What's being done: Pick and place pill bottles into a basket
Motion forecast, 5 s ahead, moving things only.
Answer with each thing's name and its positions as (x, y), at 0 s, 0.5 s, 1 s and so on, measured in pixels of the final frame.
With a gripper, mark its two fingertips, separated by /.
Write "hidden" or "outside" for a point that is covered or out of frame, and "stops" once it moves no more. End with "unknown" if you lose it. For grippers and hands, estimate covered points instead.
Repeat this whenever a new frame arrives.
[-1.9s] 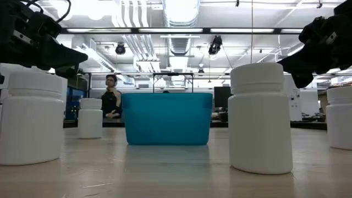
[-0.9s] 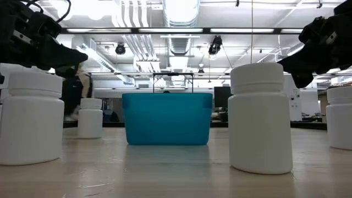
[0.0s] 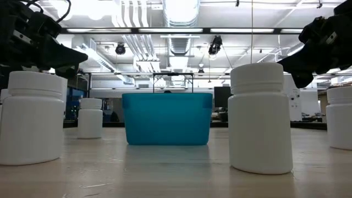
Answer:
robot's left gripper: (85, 64)/(85, 64) (85, 64)/(85, 64) (85, 65)/(85, 65) (85, 65)/(85, 65) (86, 57)/(86, 57) (88, 6)/(88, 6) outside outside outside outside outside
robot's right gripper: (273, 67)/(273, 67) (273, 67)/(273, 67) (273, 65)/(273, 65) (271, 59)/(271, 59) (270, 35)/(270, 35) (270, 28)/(270, 28) (282, 6)/(282, 6) outside outside outside outside

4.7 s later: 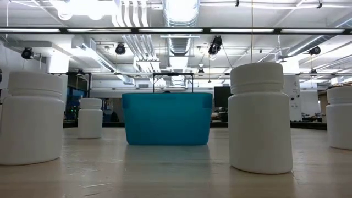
robot's right gripper: outside outside outside outside/(237, 1) (266, 32)/(247, 41) (274, 65)/(254, 72) (271, 89)/(255, 93) (270, 98)/(254, 101) (269, 102)/(253, 105) (268, 104)/(254, 107) (262, 105)/(255, 107)

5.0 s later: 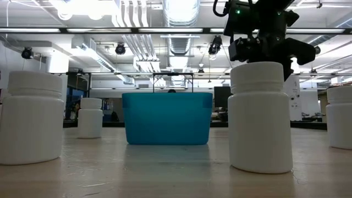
white pill bottle: hidden (239, 80) (211, 51) (174, 58) (175, 84) (180, 96) (185, 105) hidden hidden hidden hidden
robot's right gripper: (262, 105)/(255, 107) (239, 66)/(233, 69) (210, 39)/(206, 43) (173, 45)/(170, 50) (174, 69)/(171, 72) (177, 83)/(174, 86) (181, 86)/(178, 89) (185, 94)/(182, 96) (186, 94)/(183, 96) (186, 89)/(182, 92) (189, 16)/(187, 26)

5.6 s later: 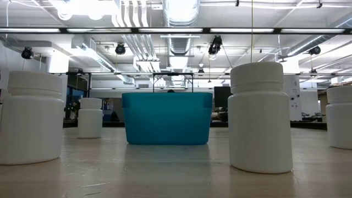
white pill bottle: (347, 118) (347, 118) (347, 118) (347, 118) (347, 118) (347, 118) (347, 118) (347, 117) (350, 116) (343, 101) (286, 55)
robot's right gripper: outside outside outside/(317, 38) outside/(320, 52) outside/(316, 49) outside/(309, 58) outside/(315, 83) outside/(325, 99) outside/(342, 104) outside/(338, 90) (289, 29)/(272, 39)

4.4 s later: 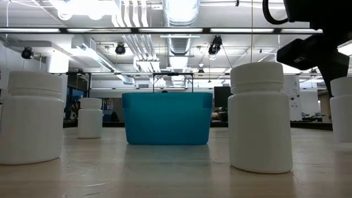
white pill bottle: (350, 110) (303, 64) (232, 34) (211, 55) (190, 77) (184, 96) hidden hidden hidden hidden hidden
robot's right gripper: outside/(343, 96) (311, 41)/(291, 51) (233, 11)/(226, 20) (188, 30)/(184, 36) (184, 60)/(180, 64) (187, 86)/(182, 89) (186, 91)/(181, 94) (193, 100)/(187, 102) (193, 99)/(185, 102) (183, 63)/(177, 70) (174, 4)/(174, 21)

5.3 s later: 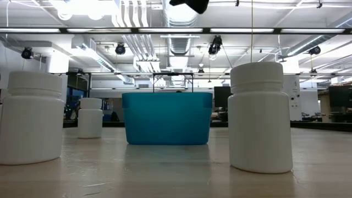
white pill bottle: (260, 118) (260, 118) (260, 118) (260, 118) (260, 118) (260, 118) (260, 118) (260, 118) (263, 118) (268, 118) (269, 118)
robot's right gripper: outside/(171, 2) outside outside outside outside outside outside/(225, 24) (255, 19)/(223, 47) (270, 47)/(232, 71) (277, 80)/(238, 94) (281, 102)/(244, 109)

